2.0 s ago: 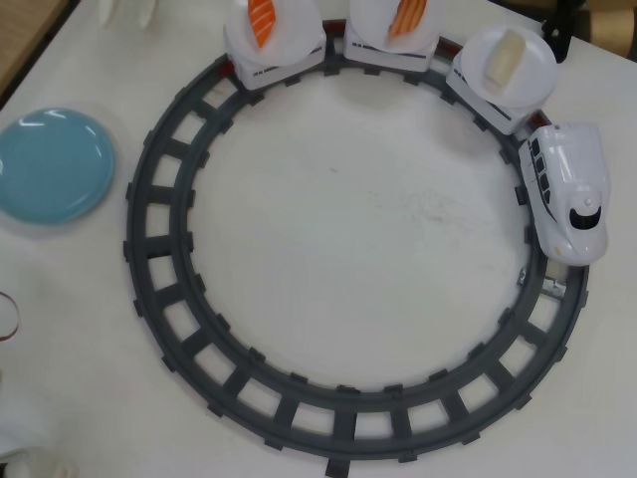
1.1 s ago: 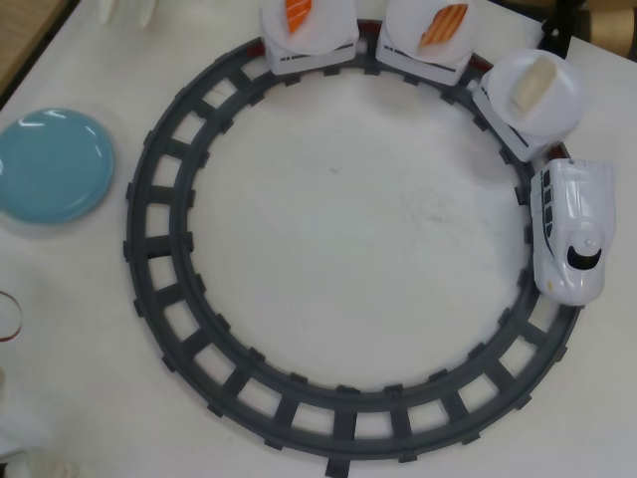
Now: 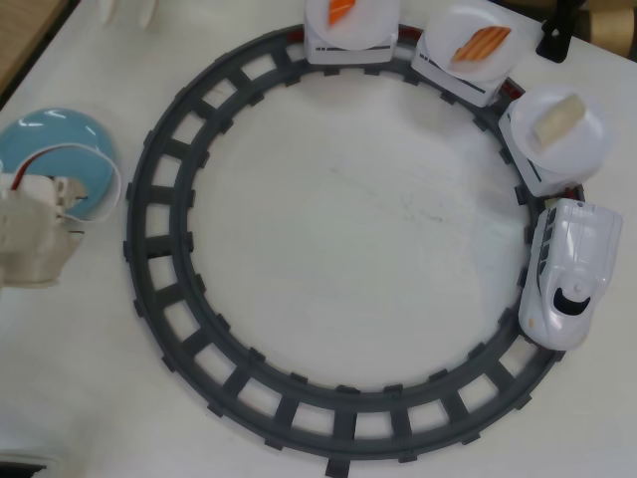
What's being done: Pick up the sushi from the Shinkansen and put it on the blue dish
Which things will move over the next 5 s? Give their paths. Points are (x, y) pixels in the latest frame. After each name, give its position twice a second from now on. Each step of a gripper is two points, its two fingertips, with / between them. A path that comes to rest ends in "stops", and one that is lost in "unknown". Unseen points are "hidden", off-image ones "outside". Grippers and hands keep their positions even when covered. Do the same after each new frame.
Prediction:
white sushi piece: (558, 121) (568, 139) (576, 158) (581, 179) (585, 200) (587, 221) (586, 241) (582, 262) (576, 281) (568, 300) (557, 319)
bright orange salmon sushi: (342, 1) (363, 1) (383, 3) (404, 5) (425, 8) (446, 13) (466, 20) (484, 29) (502, 40) (519, 53) (534, 68)
striped seared salmon sushi: (482, 45) (498, 56) (513, 69) (527, 83) (541, 98) (552, 113) (562, 130) (571, 149) (577, 168) (581, 187) (582, 208)
white toy Shinkansen train: (571, 273) (566, 292) (557, 310) (545, 328) (534, 346) (520, 362) (504, 376) (485, 389) (466, 400) (445, 408) (422, 414)
white robot gripper: (83, 232)/(84, 236) (150, 261)/(151, 266) (201, 299)/(198, 305) (148, 298)/(146, 304) (96, 297)/(95, 302) (86, 297)/(85, 302) (77, 306)/(76, 311) (92, 310)/(91, 316) (162, 312)/(160, 323) (212, 303)/(202, 335) (260, 302)/(235, 352)

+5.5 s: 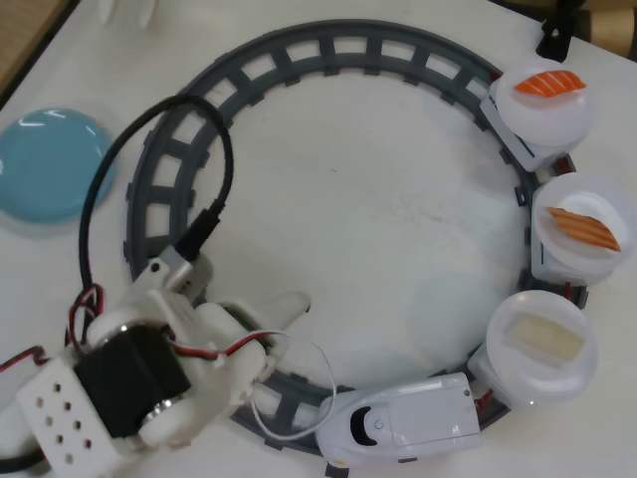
white sushi piece: (545, 338) (531, 354) (517, 370) (498, 384) (479, 397) (461, 407) (442, 412) (426, 414) (418, 413) (390, 383) (246, 268)
bright orange salmon sushi: (549, 84) (562, 101) (574, 119) (584, 140) (591, 161) (596, 182) (600, 205) (601, 226) (600, 247) (596, 270) (590, 292)
striped seared salmon sushi: (584, 229) (581, 249) (577, 270) (570, 290) (561, 309) (549, 327) (535, 344) (521, 359) (504, 373) (485, 386) (463, 396)
white toy Shinkansen train: (399, 420) (374, 422) (348, 423) (323, 420) (299, 414) (276, 404) (255, 391) (236, 378) (218, 363) (202, 349) (193, 335)
white robot gripper: (307, 300)/(269, 368) (358, 345)/(330, 410) (410, 391)/(392, 451) (472, 396)/(454, 459) (474, 360)/(462, 424) (471, 358)/(459, 421) (460, 374)/(450, 426) (442, 391)/(436, 427) (431, 397)/(427, 425) (399, 368)/(393, 397) (256, 257)/(241, 282)

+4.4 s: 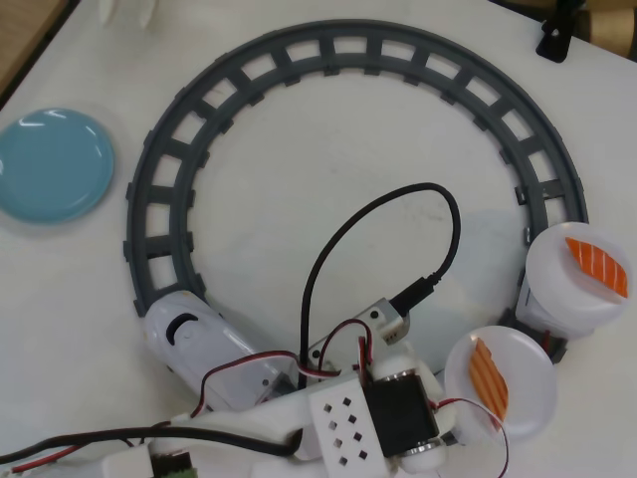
white sushi piece: (417, 407) (281, 285) (105, 200) (59, 162) (58, 153) (42, 174) (42, 178) stops
bright orange salmon sushi: (597, 266) (591, 288) (584, 309) (573, 330) (561, 349) (545, 368) (526, 383) (506, 399) (483, 411) (459, 422) (433, 429)
striped seared salmon sushi: (489, 383) (468, 394) (446, 402) (422, 408) (398, 412) (374, 413) (349, 410) (324, 407) (300, 400) (277, 390) (256, 378)
white toy Shinkansen train: (204, 352) (195, 339) (185, 322) (174, 302) (166, 283) (160, 262) (157, 241) (153, 219) (151, 199) (153, 180) (157, 162)
white robot gripper: (426, 391)/(422, 421) (294, 274)/(277, 300) (108, 187)/(99, 213) (59, 149)/(55, 176) (59, 140)/(55, 167) (43, 160)/(38, 186) (32, 160)/(21, 183) (20, 159)/(4, 181) outside outside outside

